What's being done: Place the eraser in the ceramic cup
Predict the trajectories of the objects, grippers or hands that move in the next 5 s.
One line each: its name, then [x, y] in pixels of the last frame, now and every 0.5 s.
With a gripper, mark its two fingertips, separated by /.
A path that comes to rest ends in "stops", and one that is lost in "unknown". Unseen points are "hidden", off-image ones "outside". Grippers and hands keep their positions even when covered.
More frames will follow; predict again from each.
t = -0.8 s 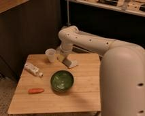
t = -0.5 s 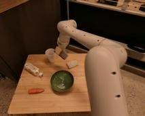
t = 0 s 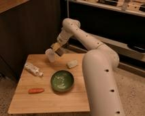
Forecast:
dark gray rectangular eraser: [57, 50] [56, 50] [55, 47] [53, 44] [52, 42] [52, 43] [50, 44] [49, 46] [49, 47] [49, 48] [48, 49]
robot's right gripper: [56, 49]/[57, 48] [55, 48]/[55, 48] [53, 46]/[53, 46] [51, 43]/[52, 42] [51, 41]/[52, 40] [51, 41]/[51, 40] [49, 42]/[49, 42] [48, 44]/[48, 43] [47, 45]/[48, 45] [46, 46]/[47, 46] [45, 48]/[47, 46]

